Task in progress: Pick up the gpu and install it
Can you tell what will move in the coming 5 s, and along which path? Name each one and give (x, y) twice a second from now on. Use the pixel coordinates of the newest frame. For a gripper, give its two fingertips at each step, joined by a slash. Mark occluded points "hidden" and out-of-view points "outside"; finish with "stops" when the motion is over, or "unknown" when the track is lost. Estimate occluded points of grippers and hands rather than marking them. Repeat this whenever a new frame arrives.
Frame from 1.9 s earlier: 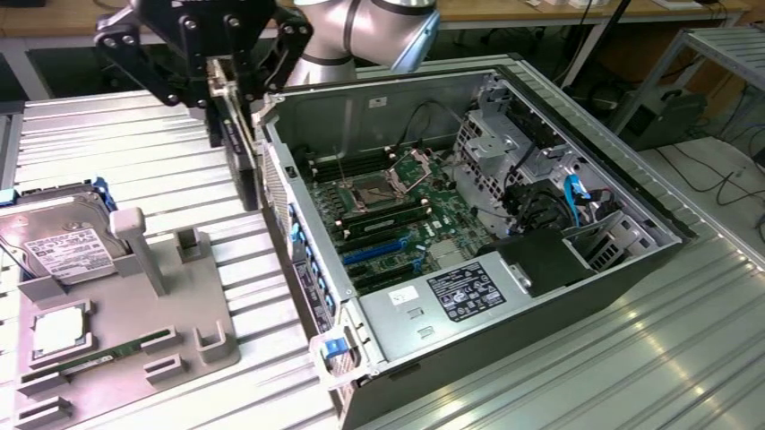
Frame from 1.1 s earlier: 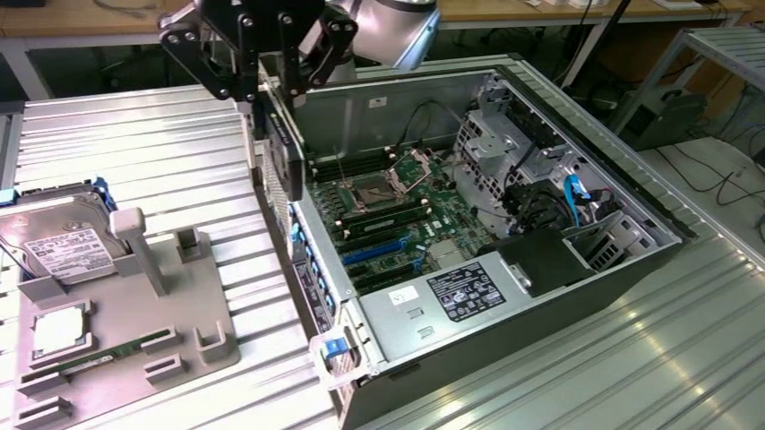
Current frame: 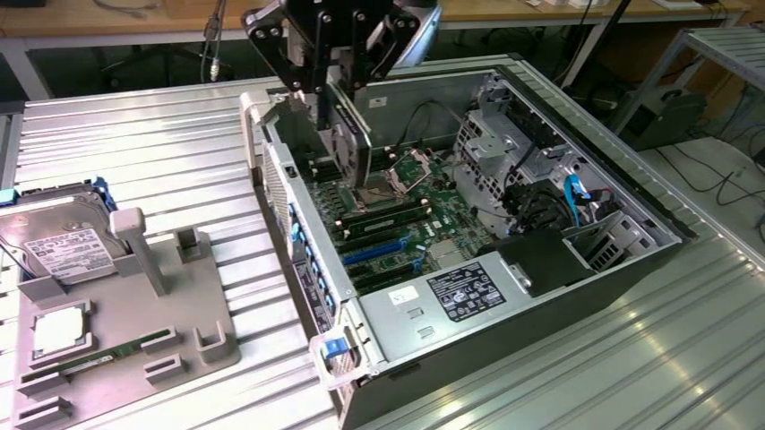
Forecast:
graphics card: (345, 124) (365, 122) (383, 120) (398, 117) (414, 115) (429, 113) (444, 110) (459, 108) (469, 105) (477, 103) (477, 103)
gripper: (342, 120)/(321, 124) (361, 117)/(341, 120) (379, 114)/(360, 118) (394, 112)/(375, 115) (410, 109)/(392, 112) (426, 107)/(409, 110) (443, 105)/(426, 107) (458, 103)/(441, 105) (470, 101)/(454, 103) (479, 100)/(464, 102) (479, 100)/(464, 102)

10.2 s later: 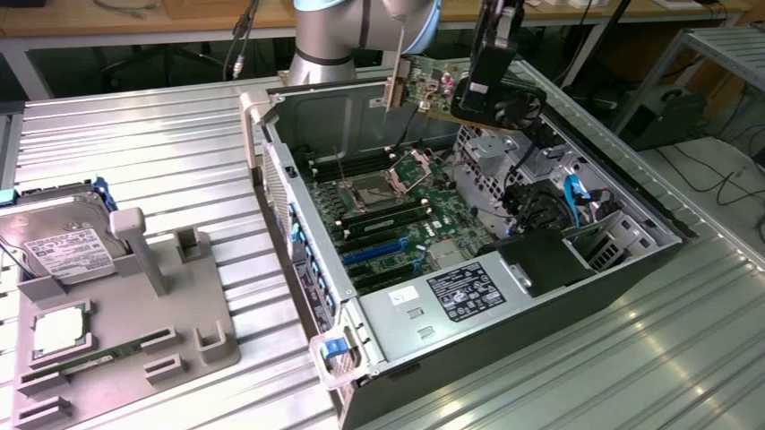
graphics card: (469, 94) (468, 96) (468, 97) (467, 98) (466, 100) (463, 105) (460, 111) (457, 117) (451, 123) (444, 128) (437, 134)
gripper: (473, 95)/(472, 105) (472, 95)/(473, 106) (470, 95)/(473, 106) (469, 96)/(473, 107) (466, 98)/(473, 109) (463, 103)/(471, 115) (460, 110)/(468, 121) (457, 115)/(465, 126) (454, 120)/(461, 131) (448, 126)/(456, 137) (435, 133)/(443, 144)

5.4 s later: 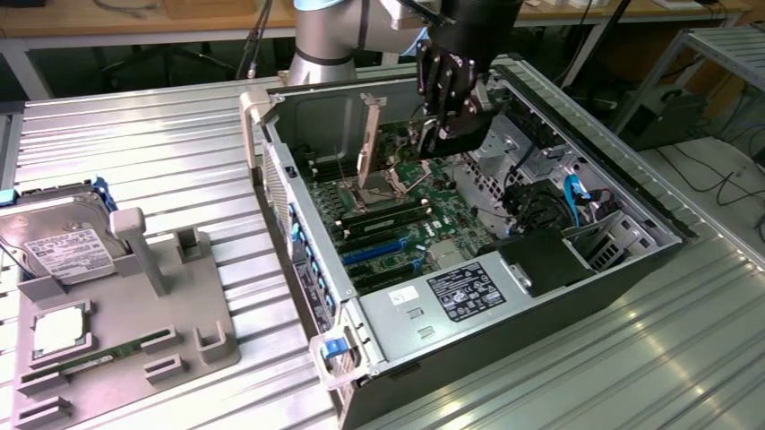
graphics card: (432, 139) (426, 143) (420, 148) (415, 153) (410, 159) (406, 165) (402, 172) (398, 178) (395, 186) (392, 193) (389, 200)
gripper: (430, 136)/(438, 147) (428, 139)/(435, 150) (418, 147)/(424, 158) (415, 150)/(422, 162) (409, 155)/(416, 166) (403, 161)/(409, 172) (405, 168)/(411, 180) (400, 175)/(406, 186) (397, 183)/(404, 194) (392, 189)/(398, 201) (391, 197)/(397, 209)

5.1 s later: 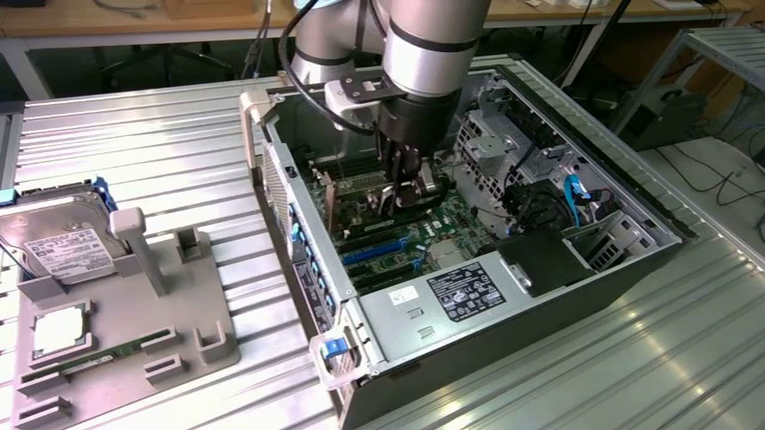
graphics card: (388, 202) (387, 207) (385, 213) (384, 216) (382, 220) (380, 223) (379, 226) (378, 229) (377, 232) stops
gripper: (392, 199)/(398, 210) (392, 205)/(398, 216) (391, 209)/(397, 221) (388, 214)/(393, 226) (387, 217)/(393, 229) (386, 219)/(392, 230) (385, 221)/(391, 233) (383, 223)/(389, 235) (377, 231)/(382, 243) stops

